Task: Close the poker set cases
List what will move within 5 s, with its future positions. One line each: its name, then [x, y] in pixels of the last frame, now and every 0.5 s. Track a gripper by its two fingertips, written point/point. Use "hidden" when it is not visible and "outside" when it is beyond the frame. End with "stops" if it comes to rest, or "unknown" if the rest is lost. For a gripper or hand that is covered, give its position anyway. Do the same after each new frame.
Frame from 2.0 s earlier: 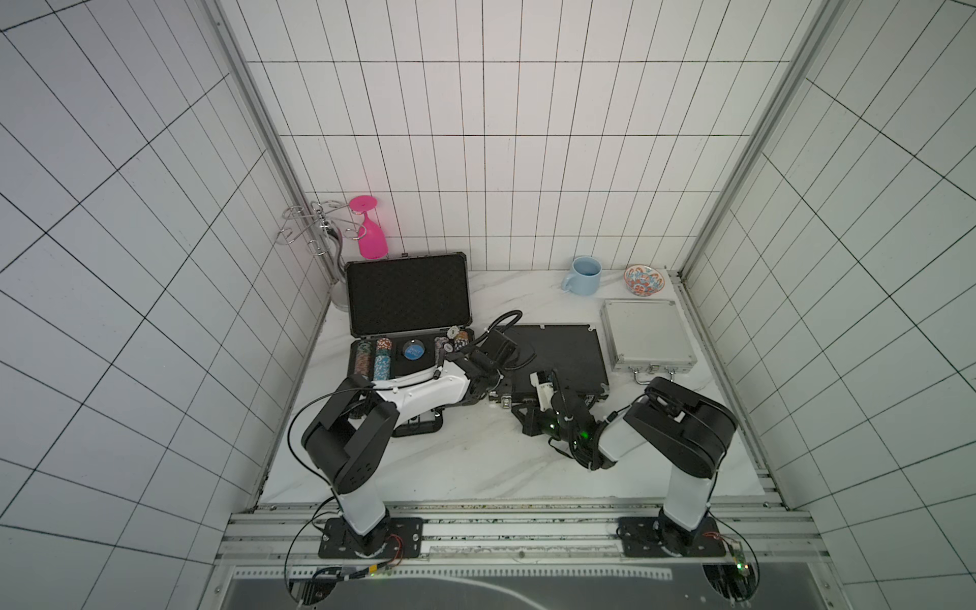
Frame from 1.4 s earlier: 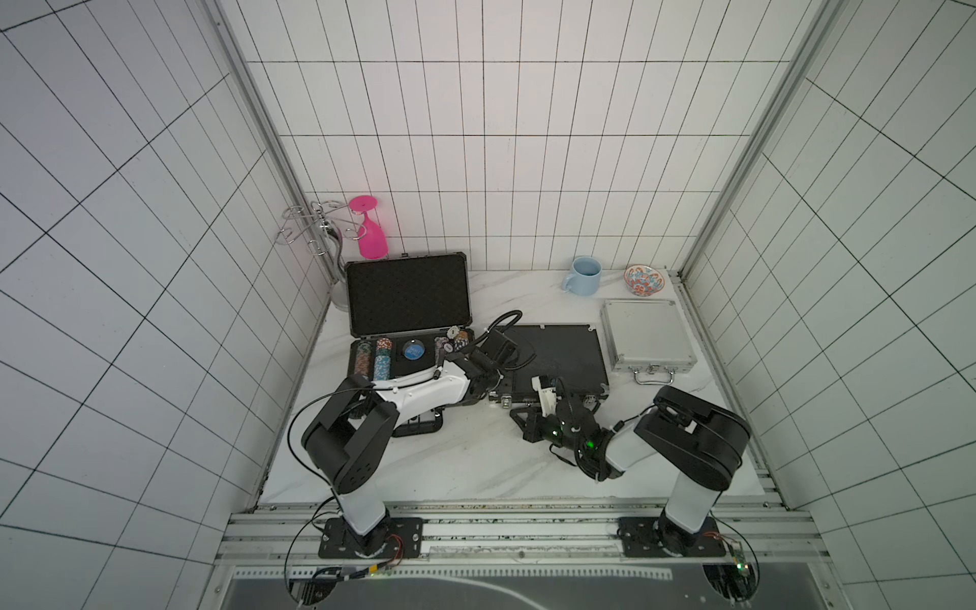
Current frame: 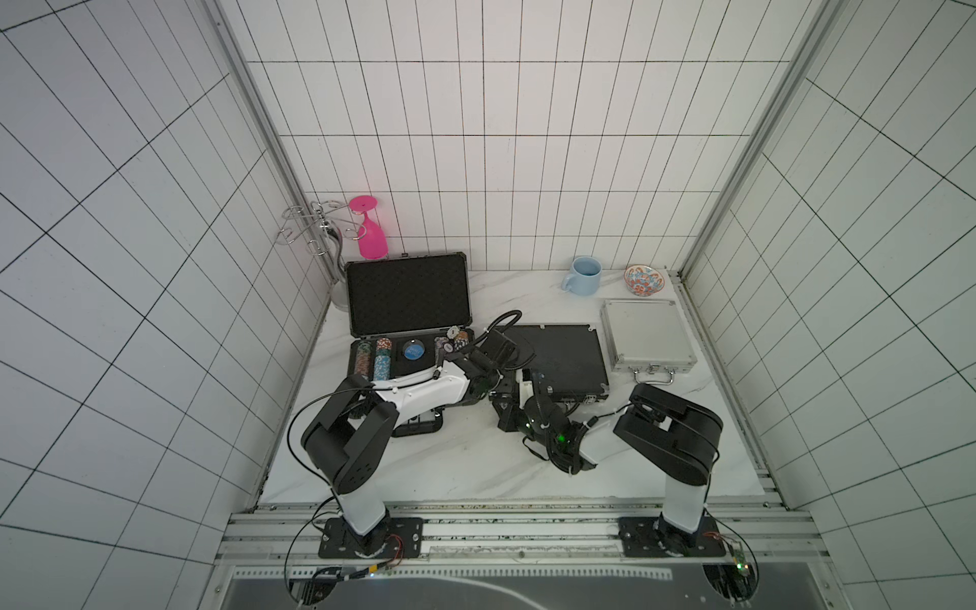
robot's right gripper: [495, 401]/[496, 401] [495, 407]/[496, 407] [504, 404]/[505, 404] [508, 409]/[508, 409] [508, 408]/[508, 408] [507, 407]/[508, 407] [511, 407]/[511, 407] [525, 406]/[526, 406] [519, 411]/[520, 411] stops

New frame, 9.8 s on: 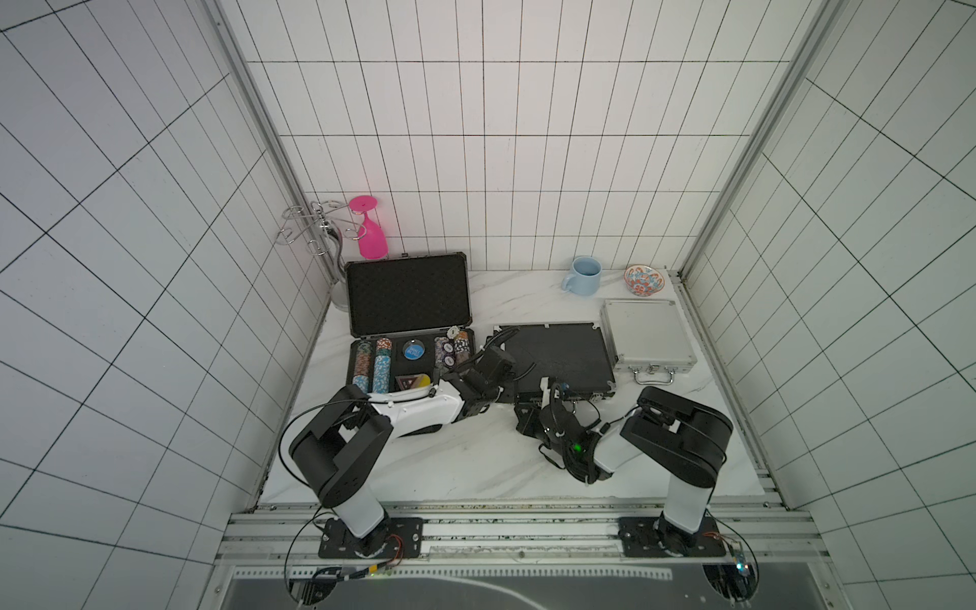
robot's left gripper: [495, 389]/[515, 389] [495, 387]/[514, 387] [494, 387]/[515, 388] [494, 388]/[514, 389] [494, 388]/[514, 389] [494, 389]/[515, 390] [495, 388]/[515, 390] [495, 386]/[516, 388] [488, 392]/[515, 396] [437, 339]/[471, 335] [368, 320]/[403, 304]
robot's right gripper: [517, 406]/[518, 407] [517, 396]/[518, 396] [586, 381]/[587, 382] [602, 407]/[603, 408] [596, 408]/[597, 409] [597, 402]/[598, 402] [601, 398]/[602, 398] [610, 395]/[613, 398] [581, 363]/[598, 368] [534, 354]/[562, 353] [494, 324]/[523, 318]

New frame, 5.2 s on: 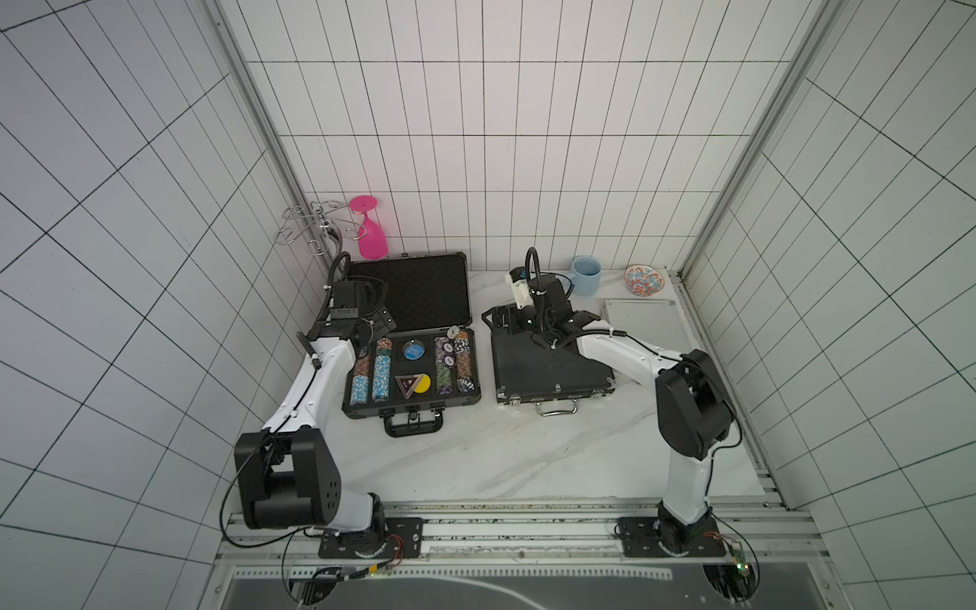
robot's left gripper: [352, 338]/[384, 318] [343, 340]/[366, 322] [347, 324]/[362, 315] [343, 311]/[355, 306] [351, 314]/[355, 313] [351, 314]/[353, 313] [345, 328]/[347, 327] [344, 337]/[346, 337] stops
robot's right gripper: [483, 317]/[510, 310] [472, 315]/[497, 307] [468, 312]/[490, 305] [466, 309]/[486, 302] [467, 310]/[486, 303] [468, 313]/[486, 307] [481, 306]/[501, 301] [493, 293]/[513, 292] [470, 300]/[484, 295] [462, 301]/[471, 298] [458, 293]/[466, 290]

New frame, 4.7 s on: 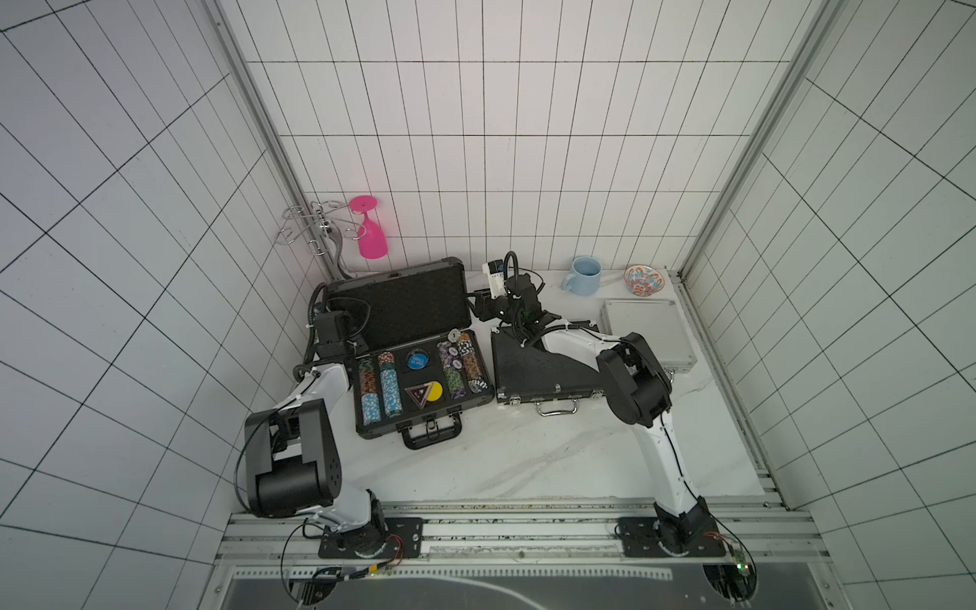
large dark grey poker case: [412, 349] [412, 349] [412, 349] [417, 347] [420, 351] [423, 357] [425, 361] [426, 367] [427, 375] stops
robot's left gripper: [344, 337]/[346, 336] [344, 337]/[346, 336] [344, 336]/[346, 335] [352, 326]/[354, 325] [346, 322]/[356, 315] [336, 320]/[347, 310] [366, 297]/[387, 283] [369, 284]/[392, 273] [381, 307]/[402, 298] [388, 318]/[409, 309] [393, 328]/[414, 319]
robot's right gripper: [463, 296]/[473, 293] [460, 291]/[464, 290] [459, 291]/[463, 289] [469, 290]/[472, 289] [476, 302]/[479, 300] [478, 309]/[481, 307] [480, 318]/[483, 316] [481, 325]/[482, 324] [480, 352]/[489, 347] [490, 373]/[504, 365] [494, 385]/[507, 377]

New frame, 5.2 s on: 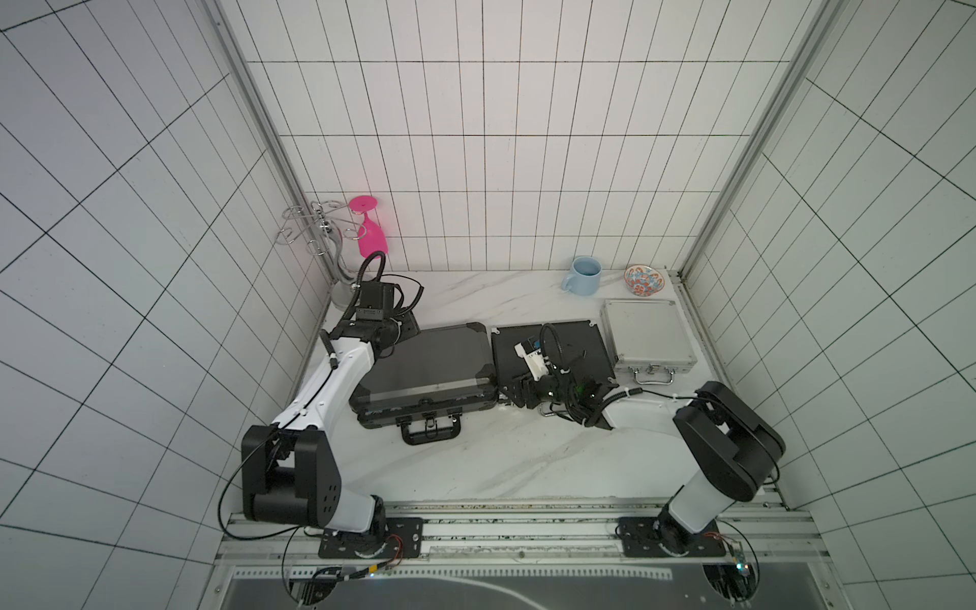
robot's left gripper: [393, 330]/[414, 321] [403, 342]/[424, 334] [399, 361]/[418, 354] [398, 361]/[417, 353] [416, 355]/[435, 350] [417, 358]/[433, 354] [412, 357]/[428, 352] stops
robot's right gripper: [498, 389]/[511, 380] [501, 398]/[514, 388] [491, 395]/[504, 384] [464, 386]/[475, 375] [467, 388]/[477, 378] [467, 388]/[478, 378] [462, 425]/[469, 413] [455, 458]/[461, 443] [440, 451]/[446, 436] [435, 447]/[443, 428] [430, 440]/[438, 423]

